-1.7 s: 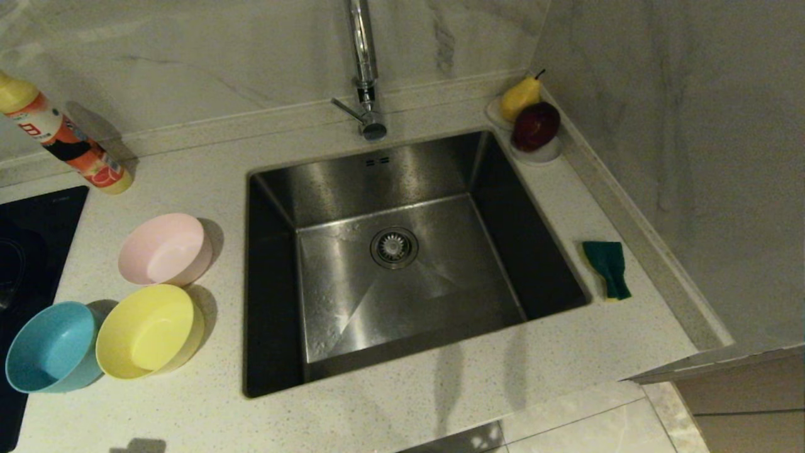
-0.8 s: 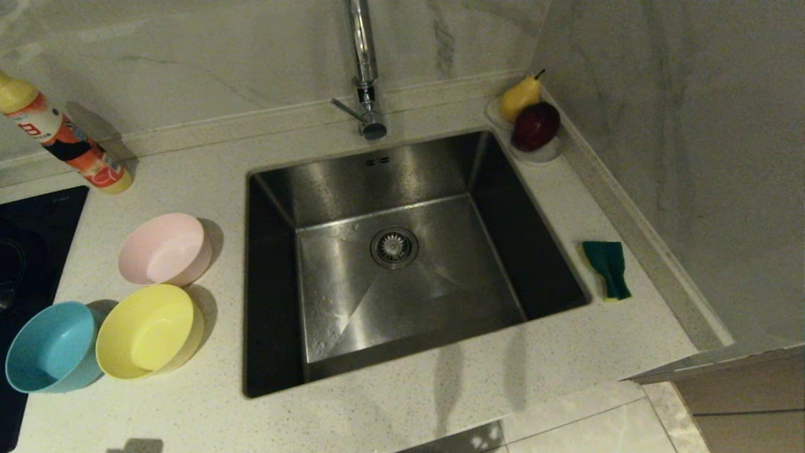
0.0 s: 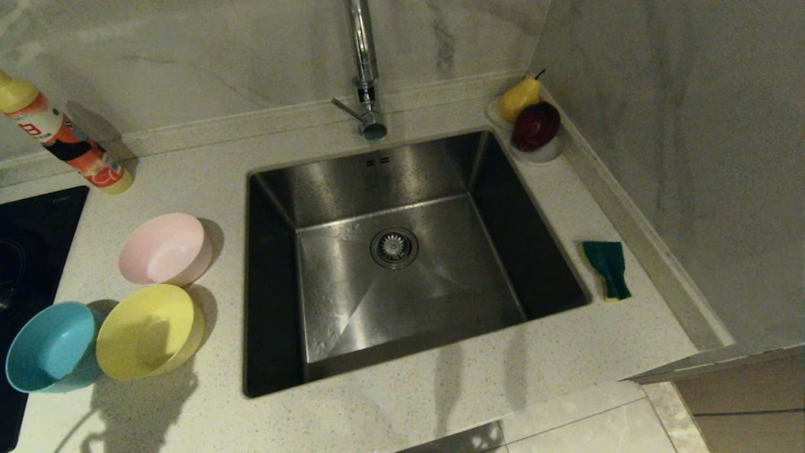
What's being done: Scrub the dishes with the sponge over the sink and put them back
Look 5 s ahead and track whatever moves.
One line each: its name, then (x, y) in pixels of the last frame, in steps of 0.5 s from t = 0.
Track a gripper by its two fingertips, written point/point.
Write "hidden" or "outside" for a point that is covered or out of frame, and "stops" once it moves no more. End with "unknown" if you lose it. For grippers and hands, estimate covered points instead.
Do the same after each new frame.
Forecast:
orange and yellow dish soap bottle: (62, 133) (62, 133) (62, 133) (62, 133) (62, 133) (62, 133) (62, 133) (65, 130) (68, 126) (61, 115) (42, 97)
robot's left gripper: outside outside (50, 167)/(56, 165) (61, 190)/(104, 168) (44, 182)/(98, 150) (55, 180)/(110, 147) (62, 168)/(117, 137) (66, 162)/(122, 134) (69, 158)/(126, 133) (85, 152)/(113, 139) (66, 139)/(95, 125)

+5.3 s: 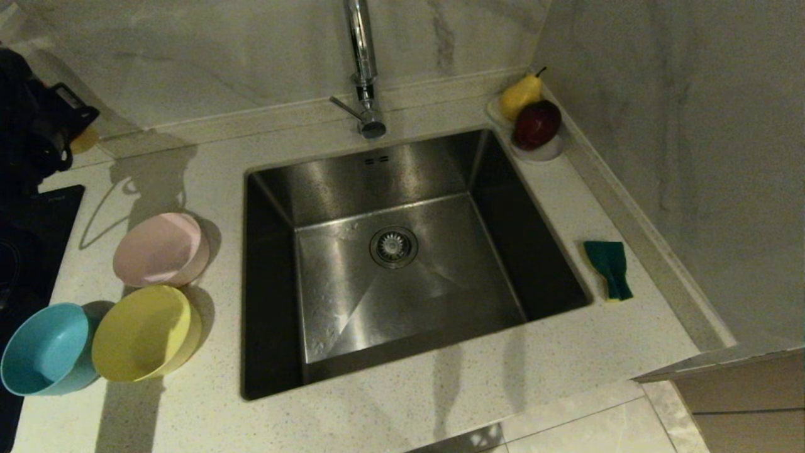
orange and yellow dish soap bottle: (29, 84) (2, 40) (35, 66) (77, 72) (214, 108) (350, 145) (471, 184) (519, 216) (559, 238) (566, 277) (553, 275)
robot's left gripper: (29, 113)/(61, 97) outside/(7, 25) (47, 68)/(101, 72) (125, 85)/(171, 115) (249, 146)/(287, 191) (333, 186)/(366, 229) (392, 218)/(419, 258) (445, 231)/(466, 269) (496, 243)/(510, 281) (496, 259)/(503, 296) (494, 253)/(497, 288)

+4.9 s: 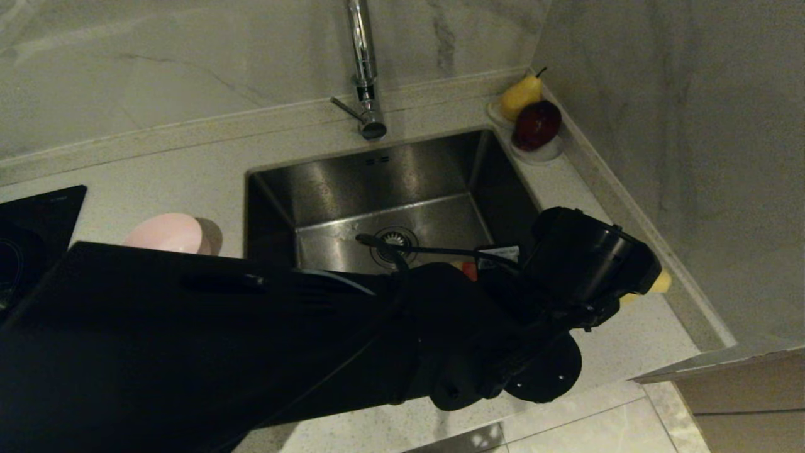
orange and yellow dish soap bottle: (553, 276) (549, 274) (544, 279) (540, 283) (536, 284) (534, 283) (535, 276) (536, 269) (541, 261) (538, 263) (533, 261)
robot's left gripper: (495, 256)/(499, 291) (498, 249)/(499, 282) (499, 258)/(497, 291) (496, 260)/(494, 291) (491, 254)/(490, 285) (488, 257)/(486, 287) (490, 252)/(489, 282) (491, 243)/(489, 273) (499, 233)/(496, 263) (498, 237)/(495, 266) (492, 234)/(489, 263)

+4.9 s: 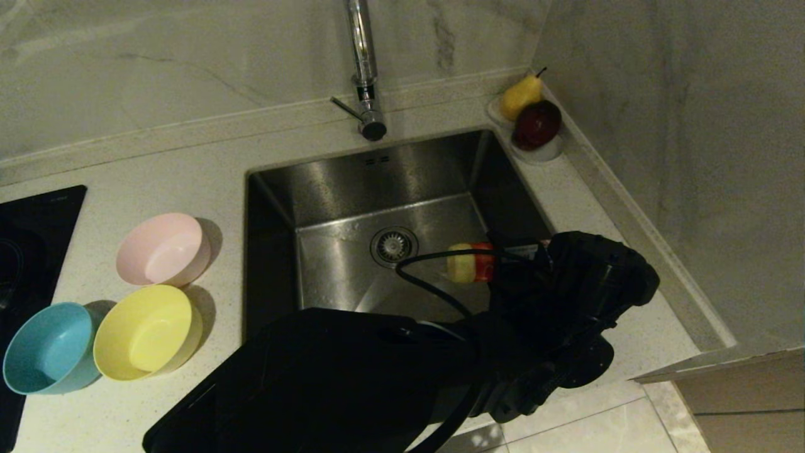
orange and yellow dish soap bottle: (533, 260) (534, 261) (534, 262) (536, 257) (544, 229) (563, 158) (585, 25) hidden hidden hidden hidden
robot's left gripper: (492, 235)/(489, 264) (490, 230)/(489, 259) (492, 233)/(491, 261) (493, 239)/(492, 266) (494, 221)/(496, 248) (507, 164)/(520, 196) (519, 38)/(549, 83) outside outside outside outside

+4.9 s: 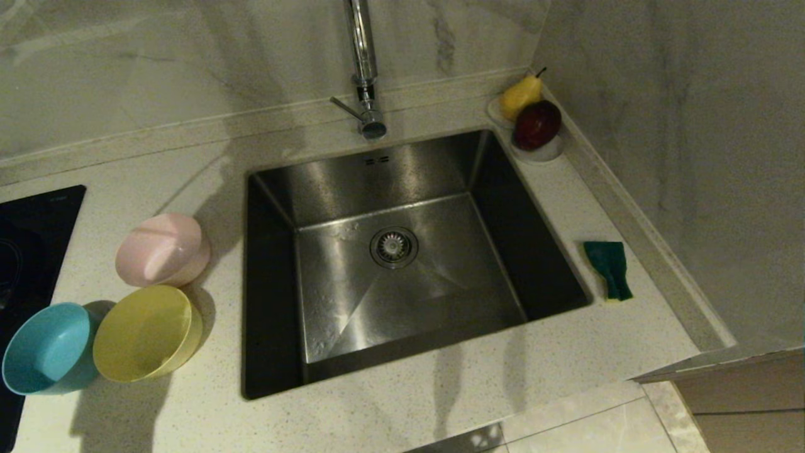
robot's left gripper: outside outside outside outside (12, 157)/(49, 142) (47, 172)/(80, 158) (49, 167)/(81, 153) (55, 168)/(85, 153) (60, 164)/(89, 149) (59, 161)/(89, 146) (63, 167)/(92, 152)

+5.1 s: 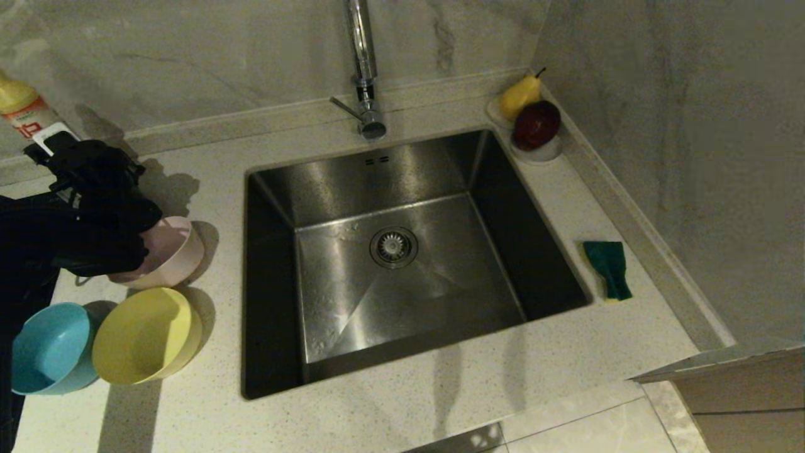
robot's left gripper: (61, 170)/(96, 152) (32, 158)/(86, 130) outside/(18, 60) outside outside (49, 206)/(50, 206) (173, 124)/(174, 124) (254, 98)/(255, 98) (278, 84)/(279, 84) (291, 91)/(292, 90) (306, 91)/(306, 91)

